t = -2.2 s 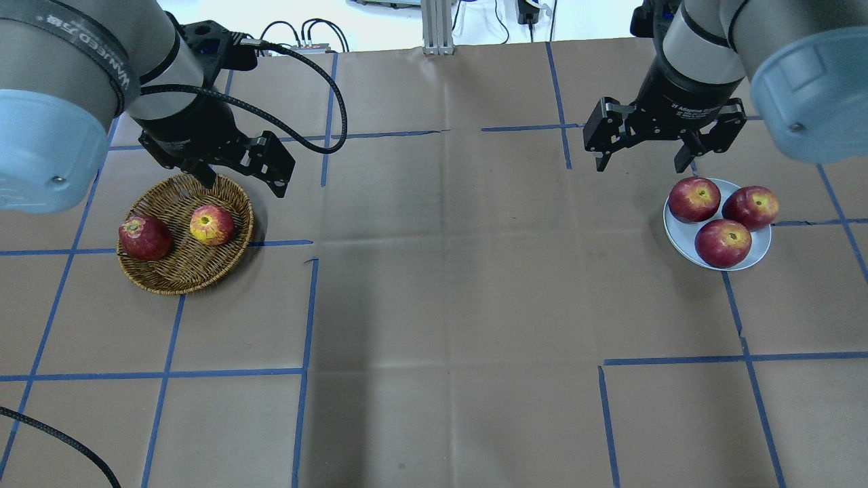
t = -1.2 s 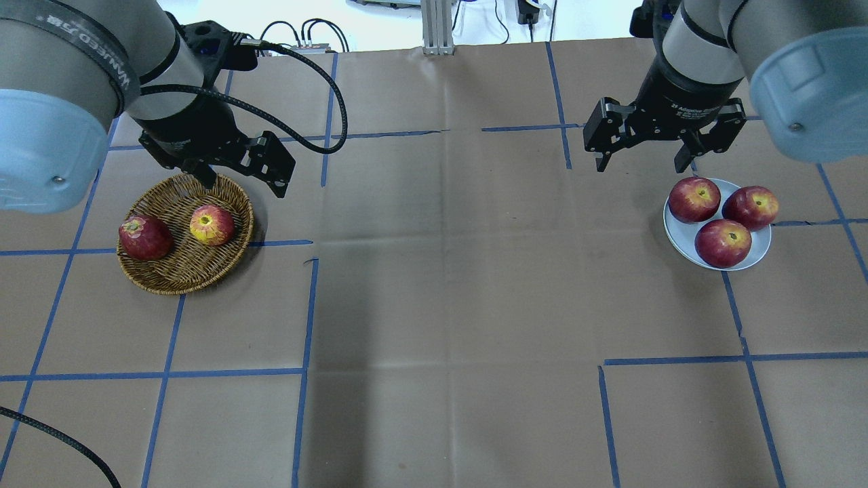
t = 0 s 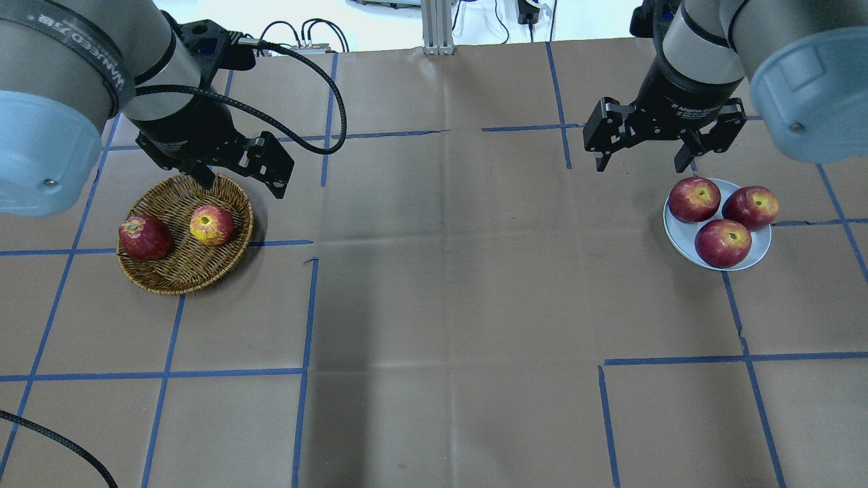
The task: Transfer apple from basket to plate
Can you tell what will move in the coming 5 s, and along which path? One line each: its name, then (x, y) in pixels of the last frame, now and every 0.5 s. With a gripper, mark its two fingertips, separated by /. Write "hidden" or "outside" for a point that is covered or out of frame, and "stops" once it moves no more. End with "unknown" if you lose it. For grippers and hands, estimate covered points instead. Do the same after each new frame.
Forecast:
yellow-red apple: (210, 225) (210, 225) (210, 225) (210, 225) (210, 225) (210, 225) (209, 226) (209, 226) (210, 223) (285, 180) (385, 178)
robot's left gripper: (212, 179)/(278, 187) (185, 168)/(249, 170) (184, 175)/(241, 176) (165, 179)/(211, 189) (171, 190)/(211, 201) (183, 205)/(222, 215) (191, 216)/(228, 225) (198, 222)/(229, 229) (204, 210)/(226, 216) (271, 176)/(299, 179) (372, 178)/(400, 180)

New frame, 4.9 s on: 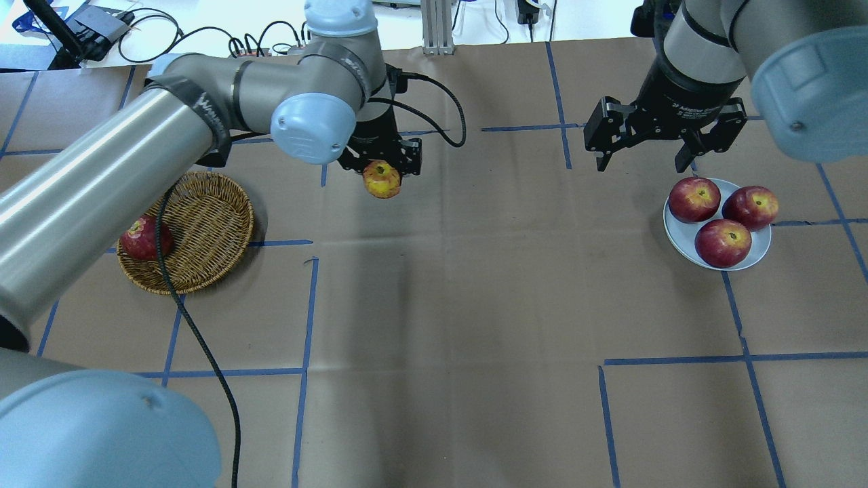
yellow-red apple: (382, 178) (411, 190) (430, 206) (433, 214) stops
robot's left gripper: (364, 177)/(392, 179) (409, 195)/(436, 198) (414, 205)/(440, 208) (417, 209)/(443, 213) (416, 212)/(443, 216) (406, 208)/(451, 215) (405, 196)/(452, 203) (363, 171)/(418, 181) (225, 151)/(289, 162) (167, 176)/(237, 185) (167, 178)/(237, 186)
robot's right gripper: (602, 164)/(675, 166) (602, 164)/(674, 166) (602, 164)/(674, 166) (602, 164)/(675, 166) (603, 164)/(675, 166) (602, 164)/(674, 166) (602, 164)/(674, 166) (603, 164)/(675, 166) (595, 163)/(667, 165) (515, 158)/(582, 161) (423, 174)/(483, 178)

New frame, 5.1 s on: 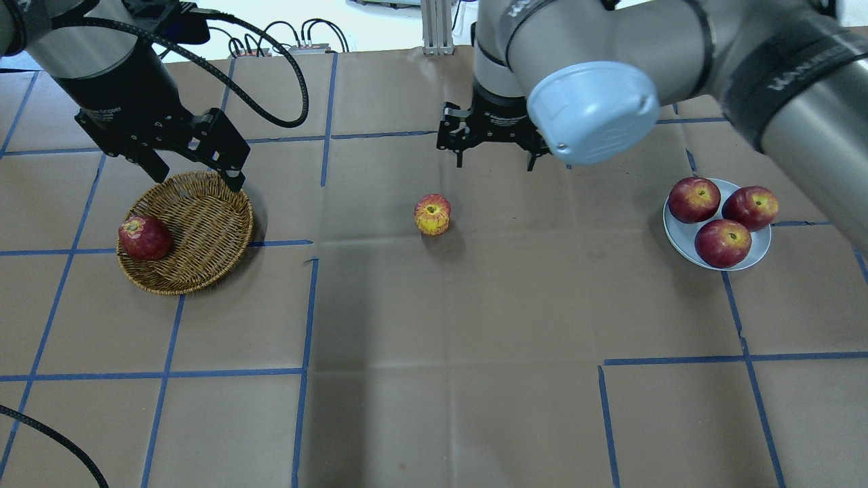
yellow-red apple: (433, 216) (433, 216) (433, 216) (433, 216) (441, 193) (457, 172) (606, 164) (741, 160) (762, 179) (754, 189) (749, 193)
robot's right gripper: (414, 179)/(472, 182) (405, 194)/(456, 195) (407, 202)/(454, 203) (415, 217)/(460, 218) (421, 213)/(453, 214) (435, 175)/(464, 176) (567, 140)/(600, 137) (713, 164)/(743, 158) (736, 190)/(764, 183) (727, 201)/(755, 194) (722, 203)/(759, 194)

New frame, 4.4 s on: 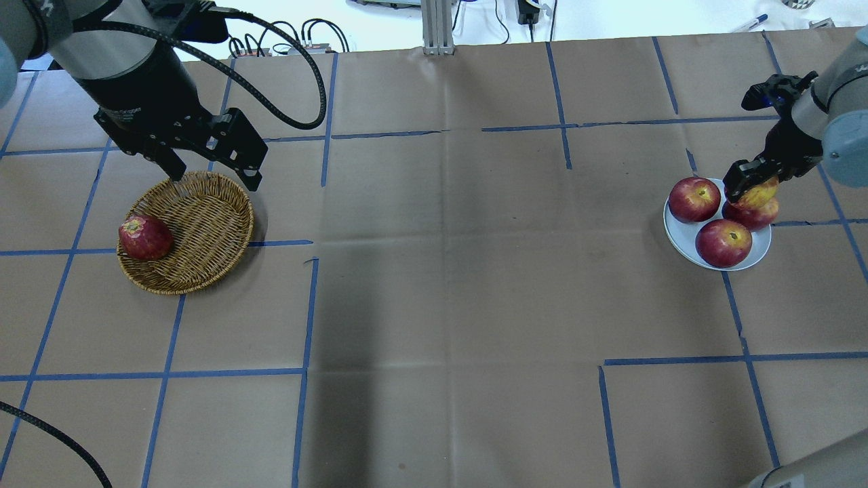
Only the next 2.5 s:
yellow-red apple: (755, 188) (750, 192) (745, 195) stops
robot's right gripper: (729, 199)/(756, 192) (722, 205)/(755, 196) (728, 178)/(778, 164) (693, 135)/(752, 123) (616, 155)/(684, 148) (608, 177)/(678, 172)

